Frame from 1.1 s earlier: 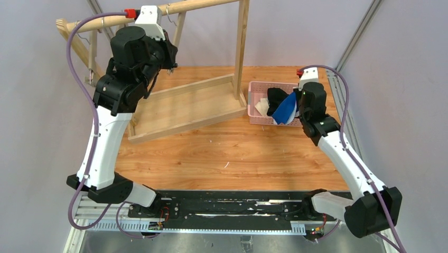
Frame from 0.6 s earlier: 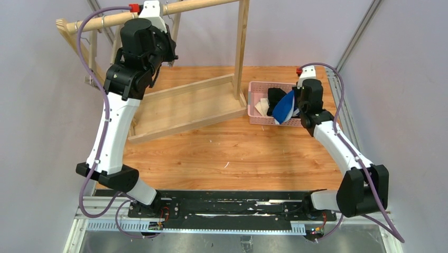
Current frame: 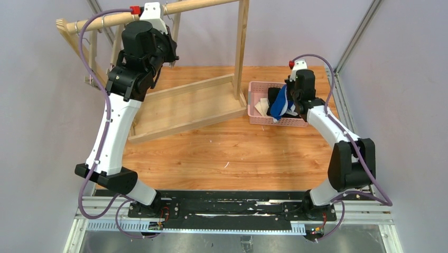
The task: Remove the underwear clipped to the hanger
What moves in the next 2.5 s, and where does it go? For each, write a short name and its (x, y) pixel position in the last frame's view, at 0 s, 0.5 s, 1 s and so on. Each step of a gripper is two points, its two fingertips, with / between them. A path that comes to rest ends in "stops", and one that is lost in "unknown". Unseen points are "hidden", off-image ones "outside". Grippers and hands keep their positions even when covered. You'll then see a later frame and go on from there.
robot's left gripper: (173, 43)/(174, 43) (169, 47)/(177, 47) (154, 47)/(168, 46) (141, 69)/(155, 69) (121, 110)/(137, 109) unknown
robot's right gripper: (291, 89)/(292, 89) (284, 99)/(285, 99) (288, 87)/(301, 86) (302, 90)/(322, 90) (323, 108)/(345, 111) unknown

